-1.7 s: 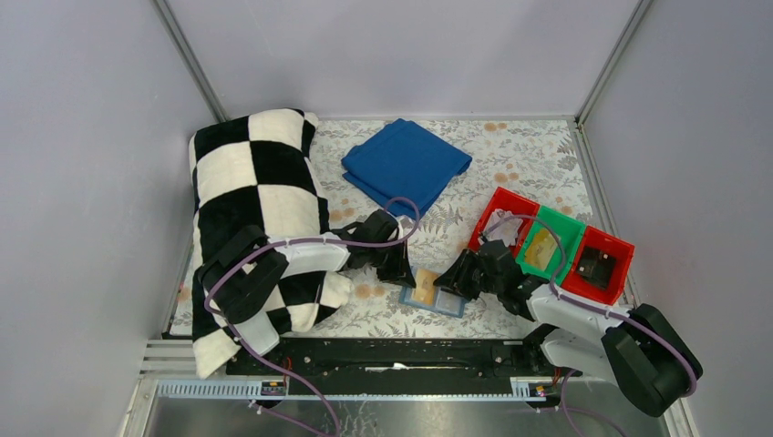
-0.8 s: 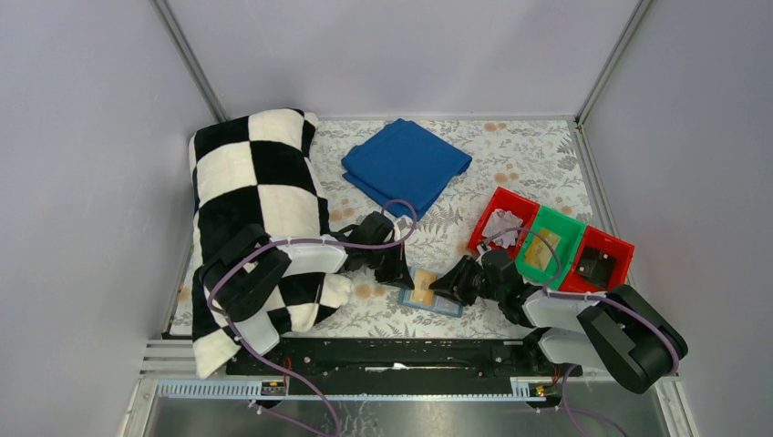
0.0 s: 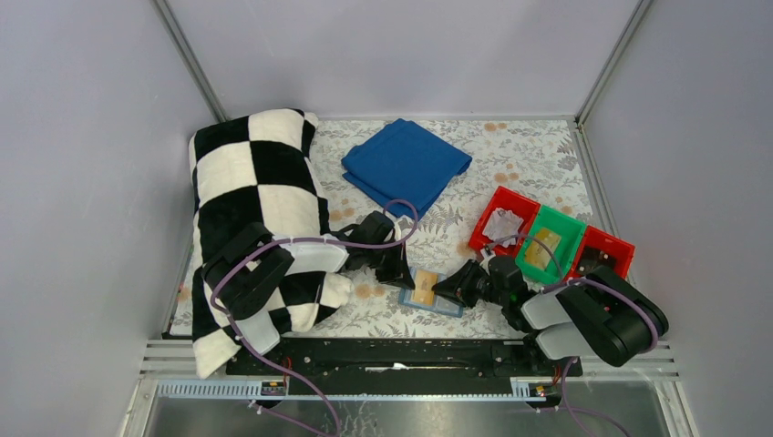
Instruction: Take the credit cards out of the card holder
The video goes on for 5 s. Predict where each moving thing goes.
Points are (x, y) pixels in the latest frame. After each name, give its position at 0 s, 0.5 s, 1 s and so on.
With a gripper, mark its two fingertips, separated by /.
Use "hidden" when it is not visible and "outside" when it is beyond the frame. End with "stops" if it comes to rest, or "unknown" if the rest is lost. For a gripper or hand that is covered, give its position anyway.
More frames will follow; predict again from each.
robot's right gripper: (432, 288)/(435, 291) (433, 290)/(434, 290) (440, 292)/(440, 292) (445, 293)/(445, 293) (443, 290)/(446, 293) (440, 289)/(444, 292) (441, 290)/(443, 292) (438, 288)/(443, 292) (438, 288)/(442, 291) (445, 294)/(450, 297) (445, 295)/(448, 298)

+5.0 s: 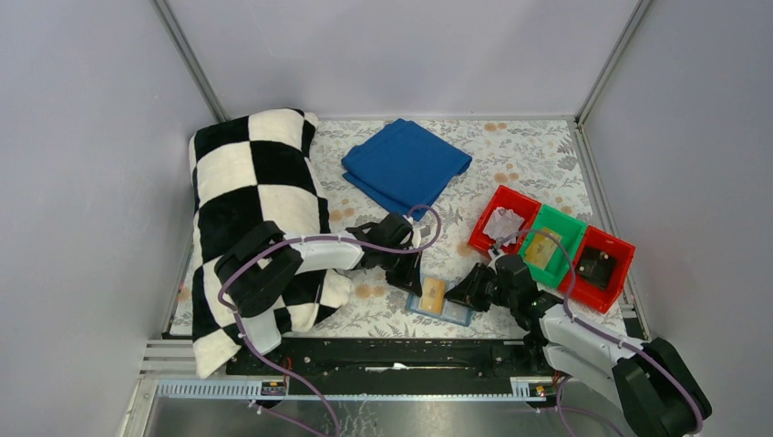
robot's left gripper: (421, 295)/(421, 295) (423, 296)/(423, 296) (422, 297)/(422, 297) (422, 297)/(422, 297) (424, 298)/(424, 298) (428, 299)/(428, 299) (427, 298)/(427, 298) (422, 295)/(422, 295) (418, 292)/(423, 294) (411, 282)/(428, 285) (429, 290)/(443, 290)

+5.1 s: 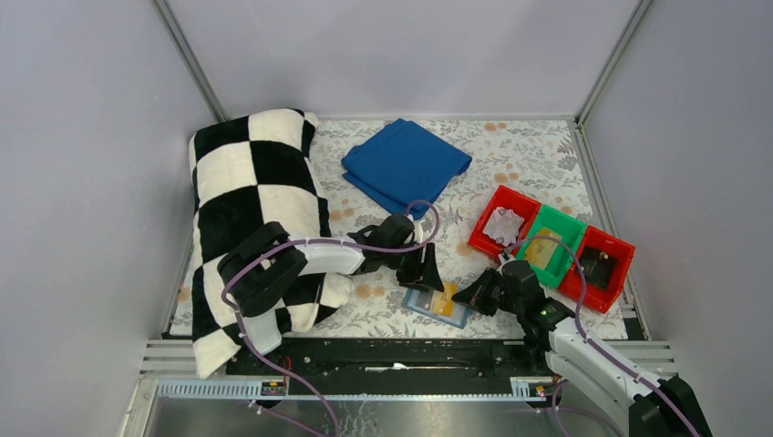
gold credit card: (444, 298) (444, 298) (444, 298) (447, 296) (449, 293) (456, 286) (506, 253) (543, 245) (544, 245) (542, 248) (540, 250)
robot's left gripper: (430, 290)/(444, 290) (432, 291)/(445, 290) (433, 291)/(445, 291) (433, 291)/(445, 291) (433, 291)/(445, 291) (426, 285)/(438, 284) (419, 272)/(433, 272) (414, 262)/(429, 264) (407, 264)/(422, 267) stops
robot's right gripper: (453, 298)/(453, 298) (450, 296)/(453, 299) (447, 291)/(453, 298) (445, 288)/(449, 293) (445, 296)/(446, 296) (459, 287)/(459, 287) (508, 236)/(508, 236) (557, 229)/(557, 229) (551, 239)/(551, 239) (551, 242)/(551, 242) (542, 237)/(559, 253)

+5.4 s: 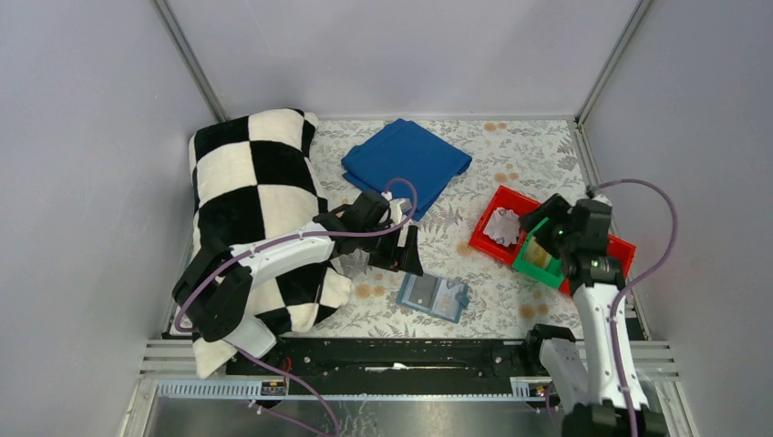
white credit card: (448, 298) (448, 298) (448, 298) (447, 298) (446, 298) (445, 297) (442, 295) (440, 294) (437, 290) (433, 286) (429, 282)
robot's left gripper: (400, 270)/(422, 273) (400, 277)/(423, 279) (407, 277)/(429, 277) (434, 294)/(453, 292) (434, 298)/(452, 294) (431, 298)/(445, 296) (430, 298)/(438, 297) (430, 297)/(430, 297) (428, 288)/(428, 288) (422, 282)/(422, 282) (420, 280)/(420, 280)
robot's right gripper: (520, 218)/(539, 234) (449, 287)/(464, 294) (448, 293)/(459, 299) (453, 294)/(463, 299) (452, 293)/(462, 299) (449, 291)/(457, 297) (445, 290)/(452, 295) (445, 290)/(452, 295) (443, 288)/(450, 293) (444, 289)/(450, 294) (447, 289)/(456, 294)

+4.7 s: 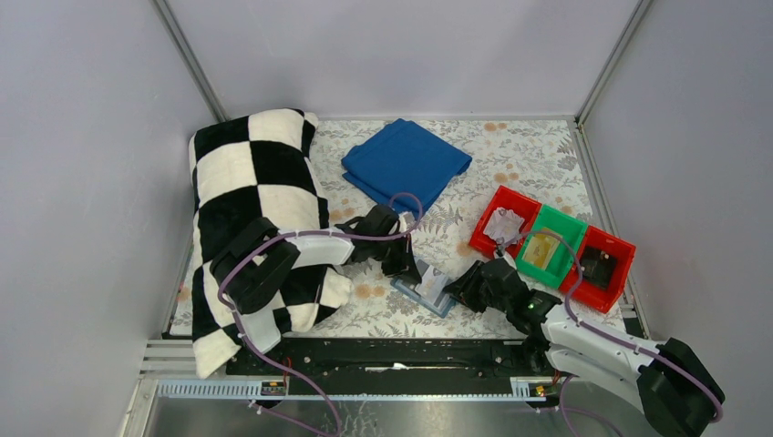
white credit card: (432, 285) (428, 280) (424, 276) (422, 276) (419, 276) stops
robot's right gripper: (445, 289)/(452, 295) (443, 281)/(453, 287) (432, 279)/(442, 284) (428, 277)/(437, 283) (423, 273)/(435, 282) (425, 273)/(439, 286) (424, 279)/(428, 283) (425, 281)/(426, 282) (425, 283)/(426, 284) (423, 281)/(424, 282) (426, 258)/(439, 270)

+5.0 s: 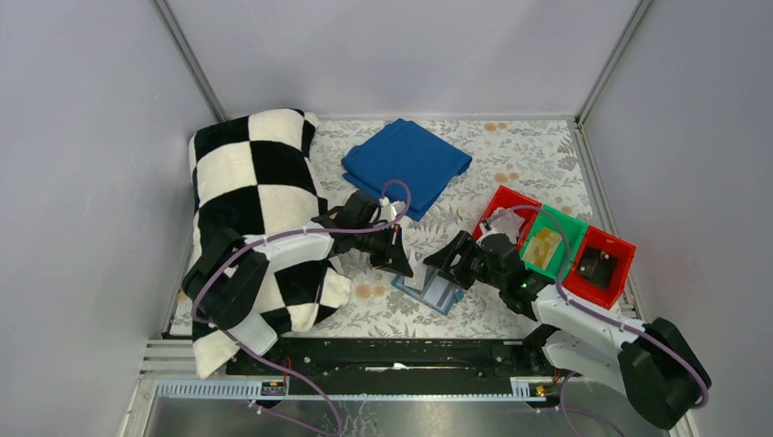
white credit card: (418, 272) (419, 263) (420, 260) (458, 240) (499, 220) (504, 225) stops
robot's left gripper: (413, 275)/(413, 275) (414, 267)/(414, 267) (416, 264)/(416, 264) (399, 255)/(414, 257) (378, 244)/(399, 247) (374, 241)/(396, 247) (374, 242)/(397, 247) (383, 251)/(407, 254) (395, 263)/(418, 265) (405, 272)/(427, 273) (414, 274)/(435, 273)
robot's right gripper: (425, 260)/(439, 271) (428, 254)/(435, 263) (424, 253)/(424, 253) (445, 225)/(445, 225) (502, 208)/(502, 208) (505, 215)/(505, 215) (505, 213)/(514, 218) (443, 257)/(453, 259) (441, 281)/(450, 285) (448, 290)/(458, 293) (444, 286)/(454, 290)

